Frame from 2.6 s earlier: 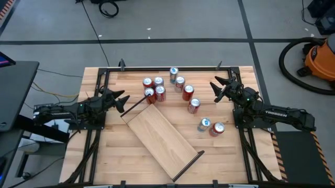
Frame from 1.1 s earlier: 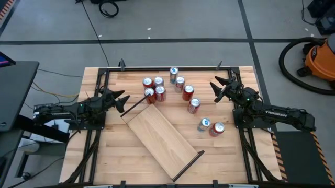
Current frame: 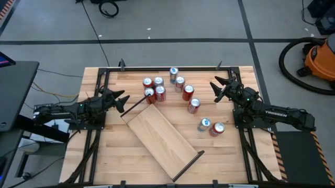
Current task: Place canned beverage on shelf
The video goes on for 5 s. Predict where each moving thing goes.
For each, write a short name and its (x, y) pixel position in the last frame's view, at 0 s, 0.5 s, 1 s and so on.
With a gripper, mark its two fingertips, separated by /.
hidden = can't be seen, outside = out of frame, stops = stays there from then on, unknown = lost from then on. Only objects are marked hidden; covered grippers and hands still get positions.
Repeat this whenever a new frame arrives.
robot's left gripper: (125, 91)/(130, 96) (125, 91)/(130, 96) (125, 88)/(129, 93) (124, 88)/(129, 92) (129, 93)/(130, 100) (132, 90)/(135, 98) (139, 86)/(144, 93) (155, 84)/(159, 93) (162, 86)/(165, 95) (159, 77)/(162, 86) (145, 68)/(149, 77)
robot's right gripper: (210, 82)/(215, 76) (210, 82)/(215, 76) (210, 82)/(215, 76) (212, 80)/(216, 75) (213, 80)/(215, 76) (216, 77)/(218, 72) (215, 76)/(217, 71) (211, 80)/(213, 74) (202, 86)/(205, 80) (199, 89)/(203, 82) (199, 90)/(203, 83)

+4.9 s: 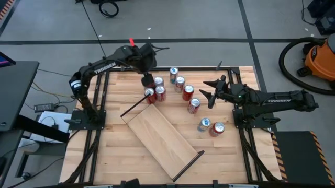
red soda can: (148, 85) (148, 85) (148, 85) (148, 85) (148, 85) (149, 85) (152, 83) (156, 81) (160, 79) (157, 108) (153, 130)
robot's left gripper: (147, 70)/(150, 78) (144, 71)/(147, 79) (147, 71)/(150, 81) (146, 73)/(151, 84) (144, 78)/(150, 88) (145, 79)/(150, 88) (146, 80)/(150, 87) (145, 73)/(150, 81) (153, 73)/(157, 82) (157, 101)/(158, 113) (150, 121)/(147, 133)
robot's right gripper: (199, 90)/(203, 82) (195, 93)/(199, 84) stops

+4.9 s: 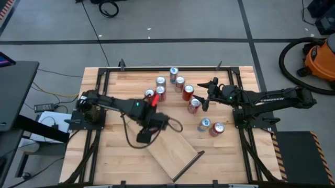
red soda can: (154, 130) (145, 132) (138, 128) hidden hidden hidden hidden hidden hidden hidden (137, 123)
robot's left gripper: (151, 119)/(149, 132) (143, 121)/(142, 133) (138, 121)/(138, 133) (138, 119)/(137, 131) (137, 118)/(137, 130) (136, 118)/(136, 129) (136, 117)/(137, 129) (136, 115)/(136, 130) (139, 112)/(139, 127) (147, 114)/(147, 129) (146, 111)/(144, 125)

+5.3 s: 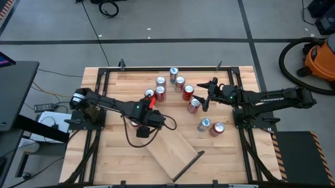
silver soda can: (161, 84) (161, 84) (161, 84) (161, 84) (161, 84) (161, 84) (161, 83) (160, 83) (160, 83) (163, 75) (166, 98)
robot's left gripper: (149, 110)/(148, 125) (158, 95)/(161, 109) (159, 79)/(164, 91) (156, 74)/(162, 85) (150, 74)/(157, 84) (157, 72)/(165, 80) (157, 75)/(165, 83) (155, 78)/(162, 84) (156, 77)/(162, 84) (163, 68)/(168, 76) (167, 94)/(167, 105)

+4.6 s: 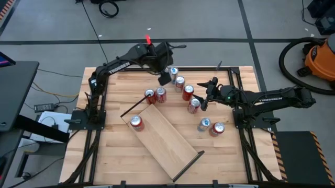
silver soda can: (164, 74) (167, 105) (164, 126) (156, 140) hidden hidden hidden hidden hidden hidden hidden
robot's left gripper: (164, 70)/(168, 79) (167, 99)/(167, 111) (166, 118)/(164, 130) (157, 132)/(154, 144) (147, 130)/(146, 142) (145, 129)/(144, 141) (145, 129)/(145, 141) (144, 128)/(144, 141) (144, 127)/(144, 141) (145, 125)/(145, 139) (149, 118)/(150, 132)

